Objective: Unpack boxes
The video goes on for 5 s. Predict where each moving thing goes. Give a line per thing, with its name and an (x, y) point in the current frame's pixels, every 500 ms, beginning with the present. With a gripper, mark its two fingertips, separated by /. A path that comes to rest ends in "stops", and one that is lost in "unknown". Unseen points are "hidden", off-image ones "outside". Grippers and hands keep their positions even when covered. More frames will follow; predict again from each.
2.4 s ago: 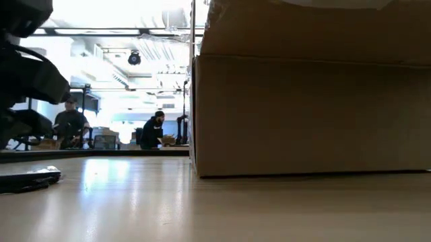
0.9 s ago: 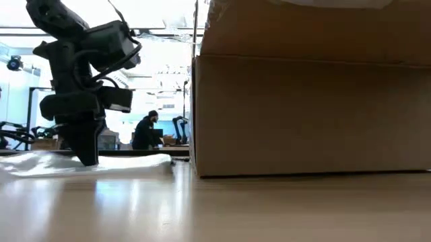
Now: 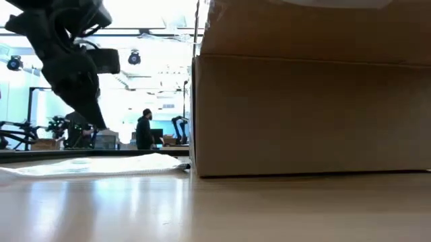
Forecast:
translucent mesh pouch with black zipper: (94, 167) (95, 167) (97, 168) (96, 169) (90, 170) (94, 170) (101, 169) (100, 171) (93, 174) (77, 177) (73, 180)
robot's left gripper: (104, 129)/(104, 129) (103, 152)/(106, 155) (108, 174)/(109, 173) (110, 173)/(111, 173) (113, 161)/(113, 161) (102, 156)/(105, 158) (105, 174)/(108, 175) (119, 167)/(119, 167) (133, 159)/(133, 158) (146, 153)/(141, 145) (138, 174)/(133, 168)

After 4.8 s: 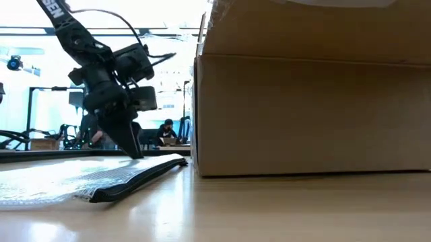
translucent mesh pouch with black zipper: (77, 177) (67, 183) (61, 187) (61, 187) (64, 186) (76, 181) (88, 177) (88, 175) (82, 175) (71, 176) (59, 176)
open brown cardboard box: (319, 101) (319, 101) (319, 101) (319, 101) (319, 101) (319, 101) (319, 101) (319, 101) (319, 101) (317, 105) (314, 113)
robot's left gripper: (141, 165)/(136, 159) (129, 172)/(123, 162) (121, 173)/(113, 164) (129, 166)/(129, 166) (105, 120)/(105, 120) (104, 178)/(90, 177) (121, 178)/(111, 181) (129, 167)/(120, 171) (119, 170)/(110, 174) (95, 178)/(78, 178) (81, 178)/(61, 175)
robot's right gripper: outside outside outside outside outside outside outside outside outside outside (203, 66)/(198, 74)

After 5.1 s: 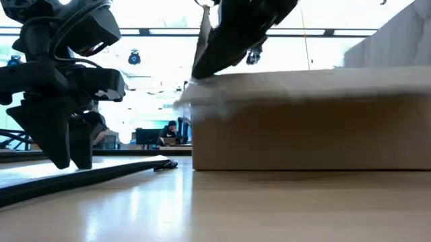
translucent mesh pouch with black zipper: (57, 175) (54, 175) (51, 175) (54, 176) (55, 176) (49, 176) (46, 175) (57, 176) (59, 177) (64, 179) (66, 173)
robot's left gripper: (81, 178)/(61, 174) (74, 177)/(49, 170) (65, 177)/(34, 169) (80, 168)/(50, 156) (88, 162)/(57, 148) (66, 172)/(32, 158) (20, 183)/outside (84, 157)/(51, 143) outside (30, 200)/outside (100, 179)/(72, 182)
robot's right gripper: (200, 82)/(198, 87) (200, 98)/(201, 99) (190, 73)/(191, 81) (168, 101)/(171, 110) (167, 155)/(172, 162) (160, 153)/(165, 162) (158, 150)/(163, 160) (155, 157)/(160, 168) (155, 157)/(160, 168) (156, 153)/(161, 167) (164, 147)/(165, 166)

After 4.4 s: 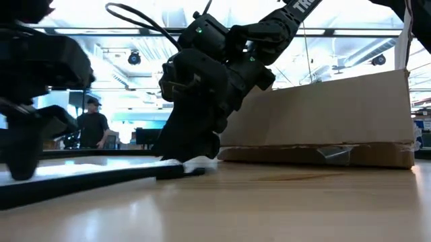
translucent mesh pouch with black zipper: (64, 180) (66, 174) (67, 168) (57, 149) (46, 130) (40, 116) (41, 100) (49, 114) (54, 171) stops
open brown cardboard box: (315, 120) (315, 120) (315, 120) (315, 120) (315, 120) (314, 116) (313, 108) (314, 104) (319, 105) (323, 109) (326, 113)
robot's left gripper: (17, 195)/outside (96, 180)/(65, 182) (105, 178)/(80, 180) (108, 151)/(81, 150) (120, 124)/(95, 118) (119, 82)/(99, 64) outside (101, 7)/outside (84, 19)/outside (22, 128)/outside (7, 178)/outside
robot's right gripper: (155, 155)/(160, 167) (162, 148)/(165, 167) (162, 154)/(162, 155) (148, 134)/(148, 134) (126, 106)/(126, 106) (115, 87)/(115, 87) (113, 55)/(113, 55) (127, 20)/(127, 20) (143, 64)/(143, 64) (156, 120)/(157, 125) (155, 122)/(158, 141)

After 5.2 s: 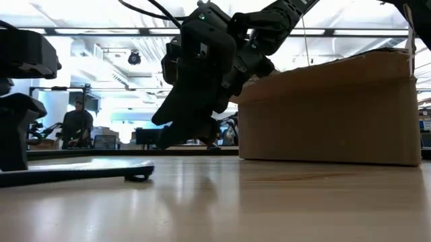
translucent mesh pouch with black zipper: (57, 172) (73, 172) (80, 171) (81, 171) (84, 169) (87, 168) (91, 166) (88, 149) (78, 131) (72, 118) (67, 110)
robot's left gripper: (14, 187)/outside (76, 173)/(51, 182) (83, 171)/(60, 180) (102, 163)/(81, 170) (21, 164)/outside (16, 187)/outside (65, 170)/(29, 170) (95, 139)/(70, 142) (131, 84)/(118, 92) (130, 90)/(111, 95) (122, 90)/(115, 89)
robot's right gripper: (156, 122)/(159, 142) (176, 149)/(180, 162) (182, 159)/(188, 168) (178, 153)/(184, 165) (181, 156)/(187, 167) (180, 183)/(187, 194) (164, 165)/(168, 175) (156, 157)/(156, 157) (141, 124)/(141, 124) (139, 103)/(139, 103) (139, 103)/(139, 103)

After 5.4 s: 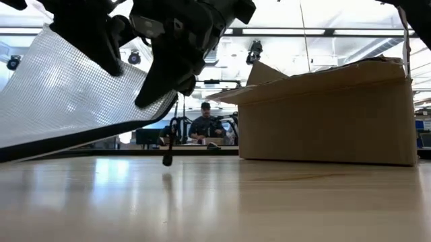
translucent mesh pouch with black zipper: (64, 104) (59, 98) (54, 91) (54, 88) (53, 85) (50, 78) (48, 66) (56, 63) (70, 65) (69, 71) (57, 79)
robot's left gripper: (120, 77)/(120, 77) (110, 70)/(110, 70) (105, 69)/(105, 69) (104, 62)/(104, 62) (105, 61)/(105, 61) (118, 50)/(116, 49) (131, 50)/(128, 48) (146, 44)/(146, 44) (155, 24)/(155, 24) (146, 15)/(146, 15) (134, 35)/(134, 35)
robot's right gripper: (140, 104)/(140, 104) (142, 68)/(142, 69) (155, 73)/(155, 82) (161, 80)/(161, 85) (162, 87)/(162, 87) (157, 82)/(157, 82) (153, 62)/(153, 62) (148, 54)/(148, 54) (143, 48)/(143, 48) (146, 54)/(146, 54) (144, 52)/(144, 52)

